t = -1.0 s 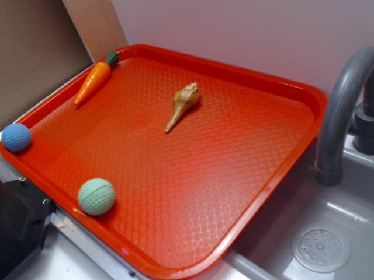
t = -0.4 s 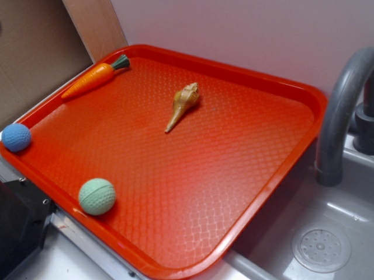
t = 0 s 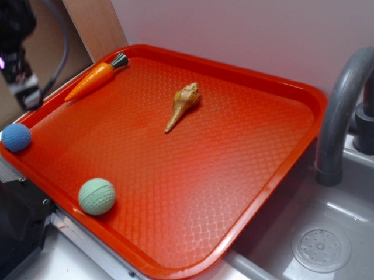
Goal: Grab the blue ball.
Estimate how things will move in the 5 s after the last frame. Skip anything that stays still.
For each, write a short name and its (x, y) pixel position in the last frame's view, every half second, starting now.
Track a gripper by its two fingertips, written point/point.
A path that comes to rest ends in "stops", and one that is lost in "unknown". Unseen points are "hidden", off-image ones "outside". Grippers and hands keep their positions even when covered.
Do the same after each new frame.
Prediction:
blue ball: (16, 138) (17, 138) (18, 140) (19, 141) (18, 141) (22, 143) (34, 145) (26, 138) (19, 131) (26, 123) (29, 120)
black robot gripper: (34, 107)/(21, 89) (17, 148)/(10, 125) (25, 156)/(15, 129) (24, 155)/(16, 132) (23, 155)/(15, 132) (25, 135)/(14, 117) (32, 60)/(12, 55) (26, 86)/(10, 76) (20, 113)/(8, 97) (30, 142)/(17, 114) (38, 138)/(18, 111)

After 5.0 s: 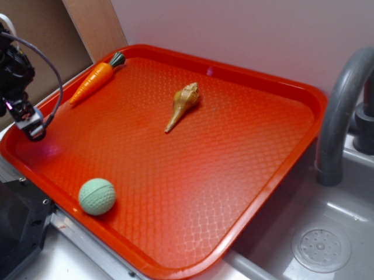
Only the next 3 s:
blue ball: (29, 120) (28, 116) (27, 114) (27, 114) (23, 114) (45, 42) (54, 21)
black robot gripper: (38, 138)/(18, 111) (43, 135)/(10, 113) (43, 133)/(14, 114) (43, 133)/(15, 115) (40, 128)/(8, 107) (70, 49)/(22, 36) (80, 23)/(28, 19)

